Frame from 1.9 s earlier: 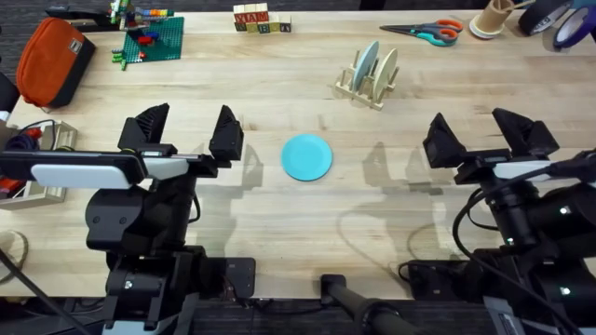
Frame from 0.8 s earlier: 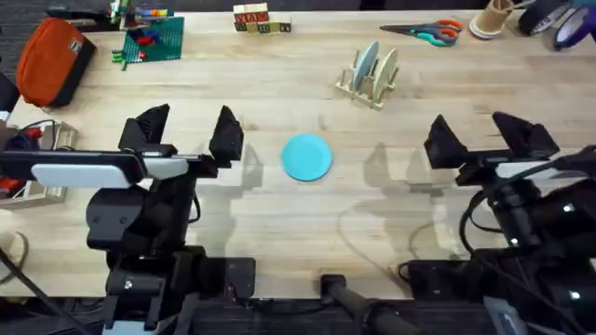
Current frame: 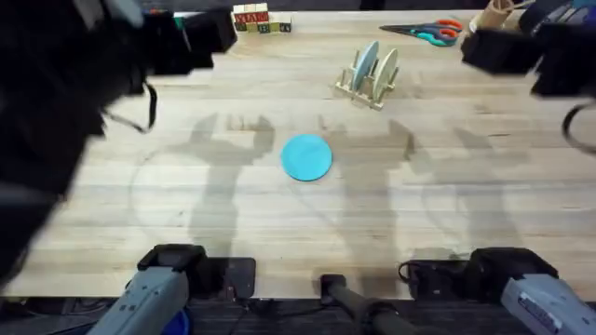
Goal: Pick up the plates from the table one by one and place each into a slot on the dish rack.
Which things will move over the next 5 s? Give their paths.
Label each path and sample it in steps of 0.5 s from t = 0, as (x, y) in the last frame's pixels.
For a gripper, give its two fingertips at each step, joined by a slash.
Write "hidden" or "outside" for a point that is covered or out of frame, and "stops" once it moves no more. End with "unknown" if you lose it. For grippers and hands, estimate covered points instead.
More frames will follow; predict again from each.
robot's left gripper: (156, 21)/(215, 16) (173, 6)/outside (200, 50)/(251, 34) (202, 54)/(252, 30) (226, 43)/(226, 43) (248, 41)/(248, 40) (271, 51)/(271, 51) (282, 62)/(282, 62) (292, 87)/(292, 87) (305, 104)/(305, 104) (306, 108)/(306, 108)
robot's right gripper: (471, 42)/(528, 46) (471, 10)/(527, 20) stops

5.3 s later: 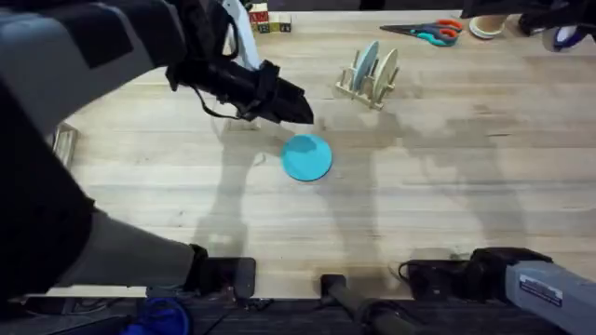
robot's left gripper: (310, 117)/(310, 117) (317, 123)/(317, 123) (313, 143)/(313, 142) (312, 149)/(312, 149) (306, 159)/(306, 159) (312, 161)/(312, 161) (312, 161)/(312, 161) (311, 161)/(311, 161) (306, 158)/(306, 158) (307, 130)/(307, 130) (307, 130)/(307, 130)

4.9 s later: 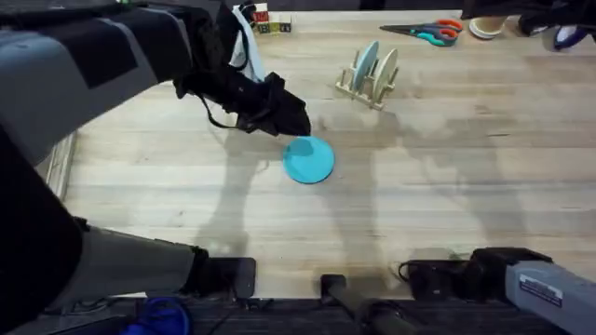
robot's left gripper: (307, 130)/(307, 130) (290, 130)/(290, 130) (288, 128)/(288, 128) (288, 132)/(288, 132) (287, 134)/(287, 134) (287, 135)/(287, 135) (287, 133)/(287, 133) (288, 135)/(288, 135) (288, 135)/(288, 135) (289, 143)/(289, 143) (288, 156)/(288, 156)

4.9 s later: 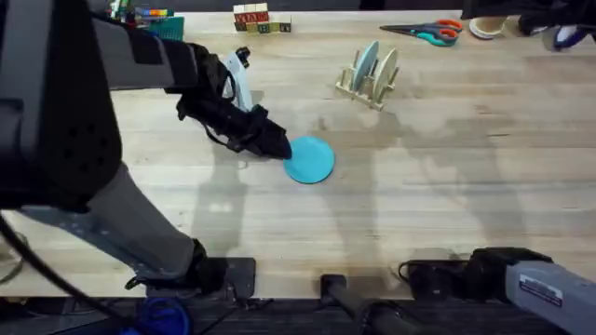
robot's right gripper: (470, 12)/(526, 20) (470, 12)/(526, 20) (470, 12)/(526, 20) (470, 13)/(526, 22) (449, 41)/(494, 60) (410, 87)/(451, 99) (360, 134)/(393, 138) (343, 139)/(375, 143) (337, 144)/(368, 151) (327, 147)/(355, 157) (313, 148)/(340, 158)

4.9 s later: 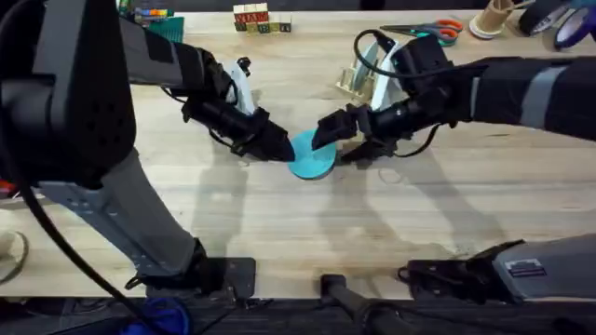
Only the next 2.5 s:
robot's right gripper: (316, 146)/(343, 157) (308, 146)/(335, 157) (304, 148)/(327, 158) (303, 150)/(322, 158) (311, 153)/(317, 155) (315, 154)/(315, 154)

